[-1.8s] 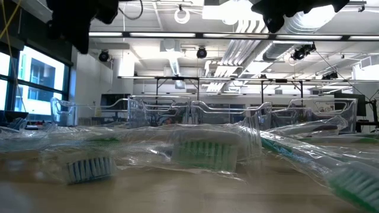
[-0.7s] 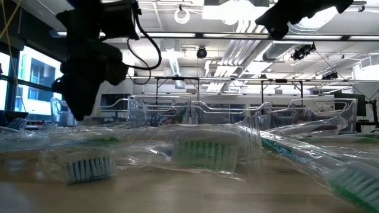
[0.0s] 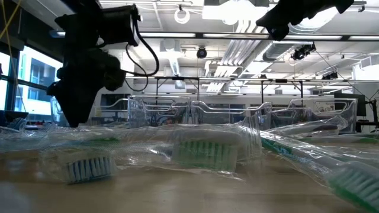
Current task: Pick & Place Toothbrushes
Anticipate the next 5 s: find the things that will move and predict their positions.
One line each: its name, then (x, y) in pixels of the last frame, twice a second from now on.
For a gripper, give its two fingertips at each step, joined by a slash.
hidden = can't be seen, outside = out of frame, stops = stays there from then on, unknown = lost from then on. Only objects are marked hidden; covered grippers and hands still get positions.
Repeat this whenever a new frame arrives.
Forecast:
wrapped teal and white toothbrush: hidden hidden hidden hidden (111, 109) (167, 37) (200, 6) (213, 4) (219, 5) stops
robot's left gripper: (73, 125)/(81, 121) (73, 142)/(82, 140) (70, 142)/(77, 140) (74, 142)/(74, 142) (113, 115)/(113, 115) (176, 40)/(176, 40) outside outside outside stops
robot's right gripper: (257, 23)/(257, 23) (257, 23)/(257, 23) (258, 24)/(258, 24) (257, 26)/(257, 27) (257, 27)/(257, 27) (256, 26)/(256, 26) outside outside outside outside/(229, 3) outside

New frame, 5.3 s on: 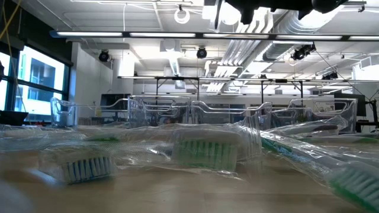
wrapped teal and white toothbrush: (220, 5) (219, 5) (219, 5) (246, 25) (275, 66) (291, 83) (295, 101) (297, 106) hidden hidden hidden
robot's right gripper: outside outside outside (243, 26)/(244, 27) (273, 66)/(274, 67) (288, 84)/(289, 84) (294, 104)/(295, 104) (297, 106)/(298, 106) (296, 107)/(300, 106) (292, 97)/(297, 97) (273, 52)/(275, 54)

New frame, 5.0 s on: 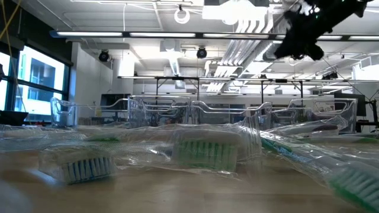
robot's right gripper: (273, 52)/(275, 54) (262, 20)/(263, 21) (261, 6)/(261, 6) outside outside outside outside outside outside outside outside

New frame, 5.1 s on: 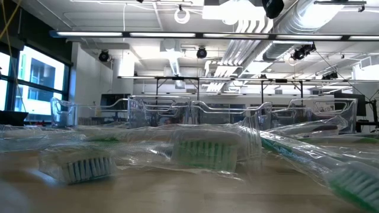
robot's left gripper: outside (150, 34)/(150, 34) (131, 71)/(131, 71) (136, 88)/(136, 85) (133, 110)/(134, 107) (127, 122)/(129, 119) (124, 128)/(126, 126) (125, 128)/(126, 126) (125, 128)/(126, 126) (119, 135)/(121, 133) (122, 136)/(124, 134)
robot's right gripper: outside outside outside outside outside outside stops

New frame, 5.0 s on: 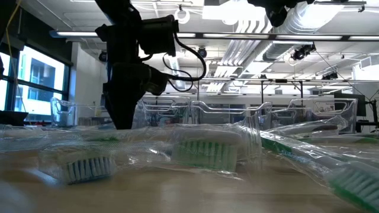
wrapped red and white toothbrush: hidden hidden hidden (184, 70) (201, 38) (215, 14) (220, 6) stops
robot's left gripper: (122, 136)/(124, 134) (122, 136)/(123, 134) (122, 132)/(122, 132) (159, 91)/(159, 91) (202, 35)/(202, 35) (220, 3)/(220, 3) outside outside outside stops
robot's right gripper: (248, 0)/(248, 1) (248, 0)/(248, 1) (248, 0)/(248, 1) (248, 0)/(248, 1) outside/(248, 0) outside outside outside outside outside outside

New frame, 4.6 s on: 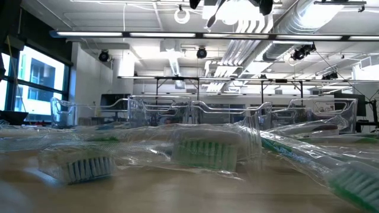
wrapped red and white toothbrush: (221, 4) (221, 5) (221, 5) (221, 5) (223, 5) (230, 14) (232, 22) (233, 31) (229, 53) (228, 87) (233, 104)
robot's left gripper: outside outside (223, 0)/outside (224, 1)/outside outside outside outside outside outside outside outside
robot's right gripper: outside outside outside outside outside (232, 6)/(233, 6) (234, 16)/(234, 17) (235, 25)/(235, 25) (226, 46)/(227, 46) (228, 89)/(228, 89) (232, 100)/(233, 100)

